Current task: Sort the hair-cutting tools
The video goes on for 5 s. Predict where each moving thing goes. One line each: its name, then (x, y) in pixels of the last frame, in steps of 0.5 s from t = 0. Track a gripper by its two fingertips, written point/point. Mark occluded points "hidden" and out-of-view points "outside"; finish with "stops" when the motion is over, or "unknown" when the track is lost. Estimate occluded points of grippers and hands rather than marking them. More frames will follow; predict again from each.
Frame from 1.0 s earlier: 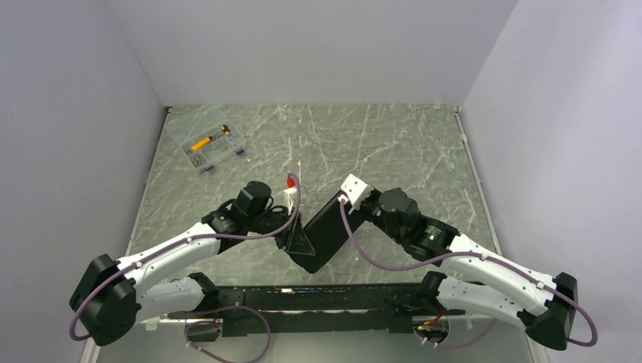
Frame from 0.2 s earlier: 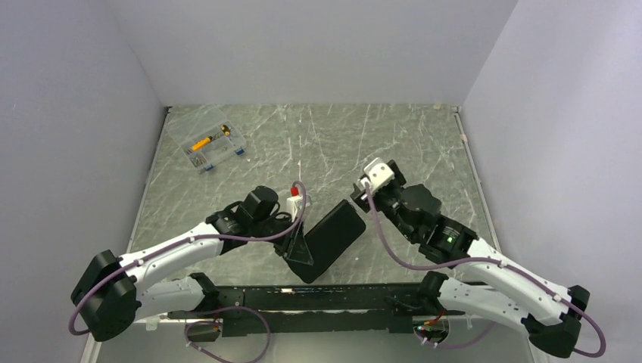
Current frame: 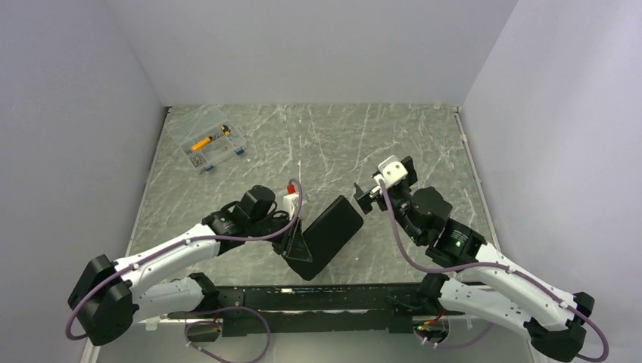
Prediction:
black zippered case: (324, 238) (308, 217) (295, 194) (297, 187) (304, 190) (312, 194) (333, 200) (350, 204) (345, 192) stops
robot's left gripper: (310, 256)/(312, 258) (297, 234)/(300, 235) (291, 217)/(293, 217) (297, 211)/(298, 211) (299, 211)/(299, 212) (306, 219)/(306, 222) (281, 214)/(295, 215) (254, 219)/(275, 215) stops
robot's right gripper: (356, 182)/(386, 161) (364, 177)/(398, 170) (362, 182)/(390, 181) (327, 195)/(338, 191) (315, 195)/(321, 190) (309, 194)/(310, 193) (336, 202)/(339, 201) (350, 202)/(353, 204) (343, 186)/(345, 188) stops

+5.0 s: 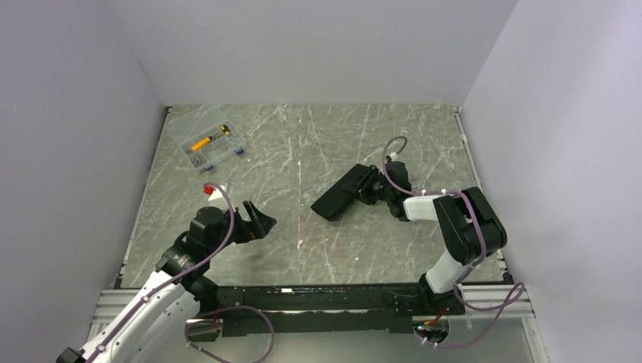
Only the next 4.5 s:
robot's left gripper: (253, 224)/(274, 220) (253, 224)/(274, 220) (251, 224)/(274, 218) (216, 196)/(243, 186) (191, 182)/(220, 175) (190, 180)/(219, 177) (197, 179)/(226, 179) stops
robot's right gripper: (344, 187)/(349, 192) (346, 187)/(363, 200) (370, 183)/(391, 193) (368, 187)/(391, 195) (370, 182)/(393, 188) (378, 170)/(404, 176) (414, 162)/(444, 172) (415, 183)/(443, 191) (412, 175)/(440, 181) (410, 176)/(438, 181)

